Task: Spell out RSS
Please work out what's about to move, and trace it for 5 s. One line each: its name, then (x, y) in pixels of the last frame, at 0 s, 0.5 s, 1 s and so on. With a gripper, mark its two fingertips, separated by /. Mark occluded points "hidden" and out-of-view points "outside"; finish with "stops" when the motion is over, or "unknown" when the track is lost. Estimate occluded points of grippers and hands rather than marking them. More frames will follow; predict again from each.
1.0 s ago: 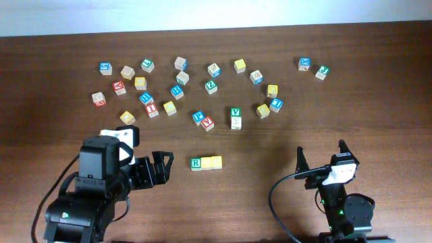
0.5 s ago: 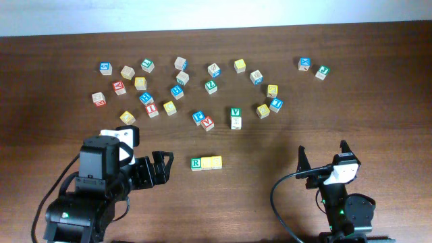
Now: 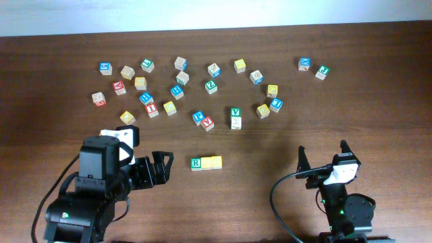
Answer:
robot's left gripper: (135, 161)/(169, 156) (135, 162)/(169, 157) (127, 155)/(162, 156) (114, 152)/(151, 155) (111, 149)/(149, 152) (100, 157)/(137, 152) stops

